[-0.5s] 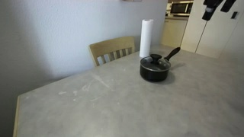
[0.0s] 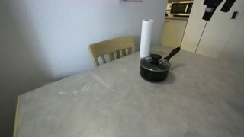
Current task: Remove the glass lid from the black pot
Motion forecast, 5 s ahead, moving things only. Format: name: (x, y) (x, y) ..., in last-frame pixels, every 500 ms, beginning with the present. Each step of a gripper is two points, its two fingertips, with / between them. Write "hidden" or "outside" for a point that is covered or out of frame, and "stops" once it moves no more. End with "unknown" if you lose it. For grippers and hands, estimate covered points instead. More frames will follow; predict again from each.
gripper: (222, 11)/(206, 18) (223, 18)/(213, 22) (209, 28)/(205, 32) (201, 30)/(198, 35) (182, 37)/(178, 44) (166, 47)/(164, 54) (159, 46)/(157, 53) (155, 55)/(153, 61) (156, 58)/(154, 64) (155, 58)/(153, 62) (155, 59)/(154, 61)

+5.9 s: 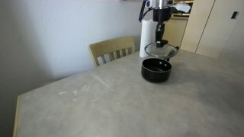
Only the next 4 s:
glass lid with black knob: (161, 49) (175, 44) (194, 44) (195, 53) (196, 63) (195, 67) stops
gripper: (159, 44)/(159, 47) (173, 39)/(173, 41) (191, 39)/(192, 42) (199, 47)/(201, 49) (196, 59)/(198, 62) (193, 63)/(194, 66) (192, 60)/(194, 65) (191, 48)/(193, 55) (193, 37)/(195, 42)

